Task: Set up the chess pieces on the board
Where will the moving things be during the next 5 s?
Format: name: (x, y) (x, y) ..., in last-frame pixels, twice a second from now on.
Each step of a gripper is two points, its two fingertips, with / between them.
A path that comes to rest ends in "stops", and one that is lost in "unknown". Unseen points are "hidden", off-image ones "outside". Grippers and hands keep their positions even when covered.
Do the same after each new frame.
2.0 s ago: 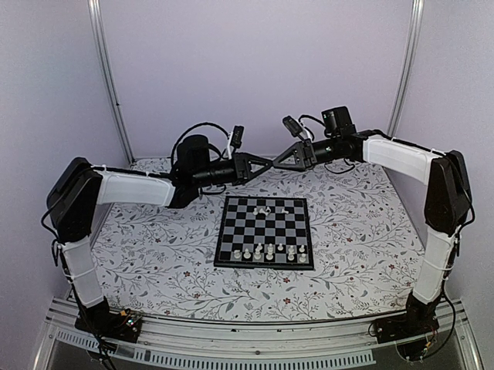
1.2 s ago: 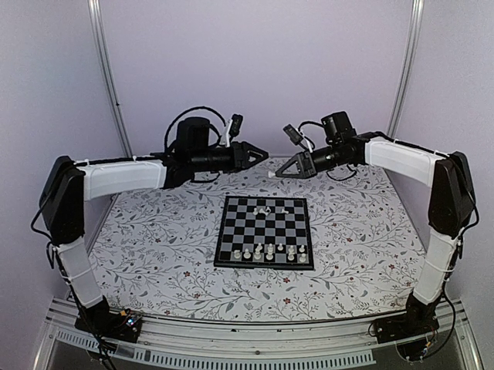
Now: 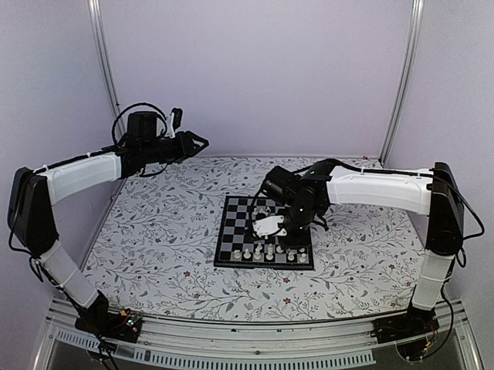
robot's left gripper: (199, 148)/(207, 143) (200, 147)/(208, 143) (200, 147)/(208, 143) (200, 147)/(208, 143) (203, 149)/(211, 145) (242, 179)/(250, 181) (254, 199)/(262, 203) (253, 204)/(259, 207) (253, 210)/(256, 212) (246, 211)/(248, 212) (233, 217)/(235, 219)
robot's right gripper: (283, 248)/(283, 246) (283, 254)/(283, 252) (282, 256)/(282, 254) (283, 258)/(281, 251) (283, 237)/(282, 227) (298, 199)/(301, 191) (304, 209)/(308, 201) stops

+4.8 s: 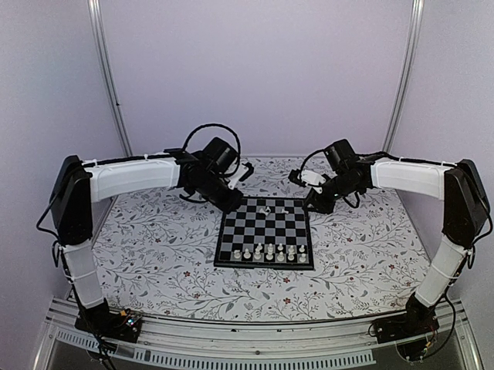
robot's left gripper: (236, 206)/(238, 208) (231, 234)/(232, 235) (237, 241)/(238, 242) (246, 242)/(247, 243) (247, 246)/(249, 247) (247, 242)/(251, 248) (256, 202)/(264, 207) (251, 204)/(259, 208) (257, 206)/(264, 209) (262, 209)/(263, 209) (256, 210)/(257, 211)
robot's right gripper: (304, 208)/(308, 201) (304, 208)/(308, 200) (304, 208)/(308, 200) (304, 209)/(308, 201) (304, 210)/(308, 202) (304, 210)/(308, 202) (304, 210)/(308, 202) (304, 210)/(308, 202) (304, 210)/(308, 202) (304, 213)/(308, 205) (300, 217)/(303, 210)

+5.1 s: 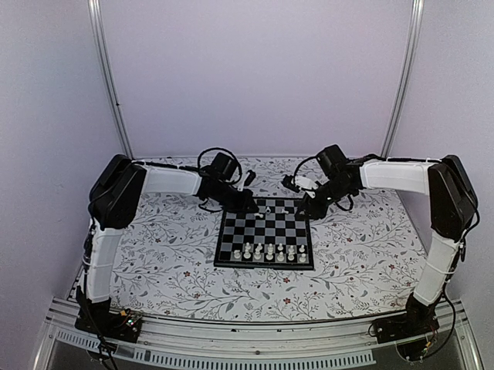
white rook: (259, 215) (256, 215) (254, 216) (254, 216) (260, 217) (280, 218) (289, 225) (292, 227) stops
robot's left gripper: (255, 211)/(257, 211) (252, 212)/(254, 211) (252, 212)/(254, 211) (252, 212)/(253, 211) (248, 211)/(253, 209) (236, 164)/(242, 162) (230, 174)/(237, 174) (233, 175)/(240, 175) (277, 201)/(284, 206) (286, 217)/(293, 223) (290, 220)/(296, 225)
robot's right gripper: (296, 217)/(299, 210) (270, 218)/(274, 211) (260, 220)/(264, 212) (257, 220)/(261, 214) (259, 219)/(260, 217) (292, 221)/(292, 219) (296, 227)/(296, 225) (295, 228)/(296, 220) (335, 197)/(340, 189) (333, 204)/(339, 196) (332, 205)/(338, 198)

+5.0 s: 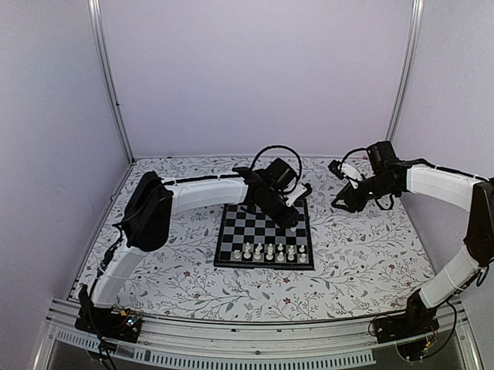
white rook: (293, 227) (294, 227) (294, 227) hidden hidden hidden hidden hidden hidden (223, 254) (223, 254)
robot's left gripper: (290, 219)/(296, 225) (292, 220)/(298, 226) (292, 219)/(300, 225) (294, 224)/(300, 229) (292, 226)/(294, 227) (250, 222)/(252, 224) (220, 251)/(222, 253) (224, 250)/(226, 252) (222, 252)/(227, 256) (225, 234)/(232, 239) (259, 186)/(267, 191)
robot's right gripper: (333, 205)/(338, 197) (332, 206)/(338, 199) (332, 207)/(338, 199) (332, 207)/(337, 200) (332, 207)/(337, 200) (331, 208)/(337, 201) (331, 209)/(336, 202) (331, 209)/(336, 202) (331, 209)/(336, 202) (330, 208)/(336, 202) (322, 206)/(326, 200)

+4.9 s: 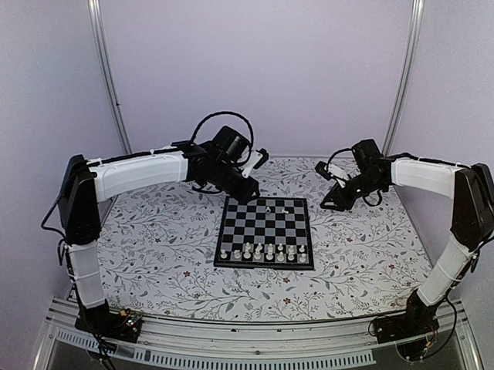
white pawn: (284, 211) (284, 211) (284, 211) hidden hidden hidden hidden hidden hidden hidden (287, 187)
robot's left gripper: (250, 192)/(258, 197) (278, 196)/(284, 201) (281, 205)/(288, 209) (280, 209)/(286, 213) (281, 211)/(285, 214) (281, 214)/(284, 216) (281, 194)/(283, 194) (287, 188)/(288, 188) (287, 189)/(288, 188) (285, 188)/(286, 187) (279, 186)/(281, 184)
robot's right gripper: (322, 206)/(326, 200) (323, 209)/(328, 203) (324, 211)/(329, 205) (324, 211)/(329, 205) (324, 211)/(329, 205) (323, 211)/(327, 205) (311, 190)/(315, 185) (295, 186)/(298, 179) (290, 188)/(293, 183) stops

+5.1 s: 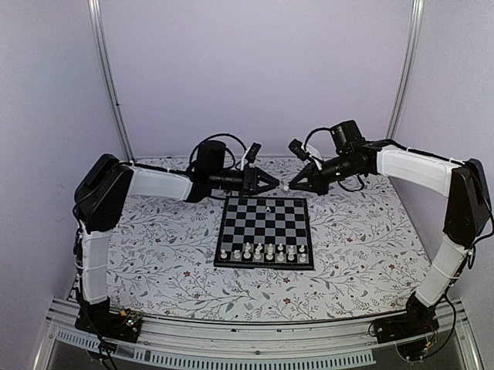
white pawn: (287, 187) (260, 209) (241, 239) (240, 243) (237, 246) stops
robot's left gripper: (274, 185)/(278, 183) (226, 164)/(235, 164) (203, 172)/(213, 173) (203, 173)/(213, 173) (204, 173)/(214, 174) stops
robot's right gripper: (290, 187)/(290, 186) (262, 209)/(262, 207) (243, 237)/(243, 235) (242, 243)/(242, 241) (238, 246)/(238, 244) (239, 249)/(240, 240) (245, 220)/(248, 210) (258, 208)/(266, 199) (261, 212)/(268, 204) (265, 212)/(272, 205) (274, 212)/(278, 207)

